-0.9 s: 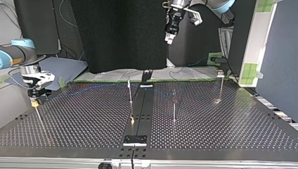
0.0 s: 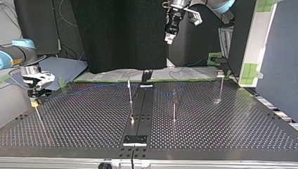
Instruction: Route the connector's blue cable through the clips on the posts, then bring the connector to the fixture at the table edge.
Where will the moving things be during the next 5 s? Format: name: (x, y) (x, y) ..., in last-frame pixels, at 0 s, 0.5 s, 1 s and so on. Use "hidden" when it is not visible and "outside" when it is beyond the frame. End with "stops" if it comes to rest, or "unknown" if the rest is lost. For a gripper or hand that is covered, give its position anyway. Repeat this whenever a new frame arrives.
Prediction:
robot's right gripper: (39, 102) (39, 102) (39, 101) (39, 101) (39, 102) (36, 101) (32, 99) (27, 93) (26, 92) (38, 87) (53, 85)

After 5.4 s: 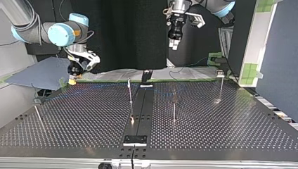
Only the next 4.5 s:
robot's left gripper: (172, 47) (175, 46) (176, 45) (180, 46) stops
robot's right gripper: (75, 79) (92, 74) (108, 69) (116, 60) (120, 52) stops

